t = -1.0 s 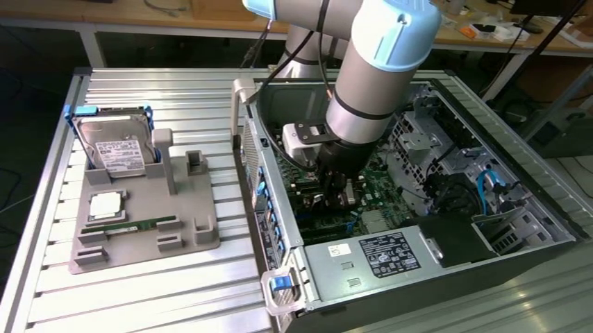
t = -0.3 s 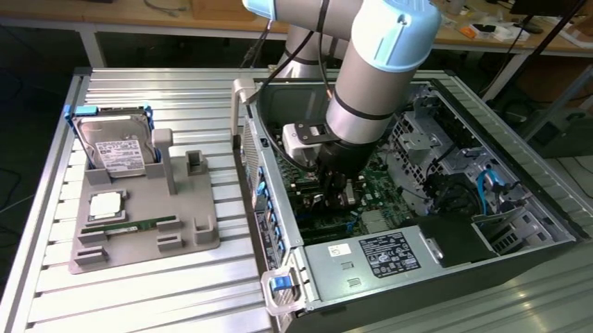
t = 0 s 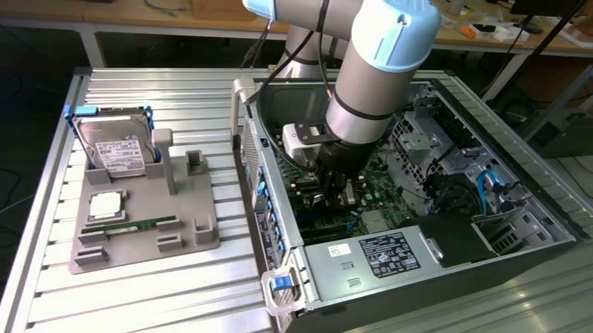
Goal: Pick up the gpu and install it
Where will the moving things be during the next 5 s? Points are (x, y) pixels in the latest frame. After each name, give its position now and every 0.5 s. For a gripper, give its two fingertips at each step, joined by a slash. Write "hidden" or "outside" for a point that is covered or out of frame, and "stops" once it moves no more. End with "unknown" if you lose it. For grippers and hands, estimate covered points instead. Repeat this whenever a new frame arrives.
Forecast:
robot gripper: (331, 205)/(330, 201) (330, 207)/(329, 202) (330, 207)/(329, 203) (330, 207)/(329, 203) (331, 204)/(330, 199) (331, 201)/(331, 196) (333, 198)/(332, 193) (333, 197)/(332, 192) stops

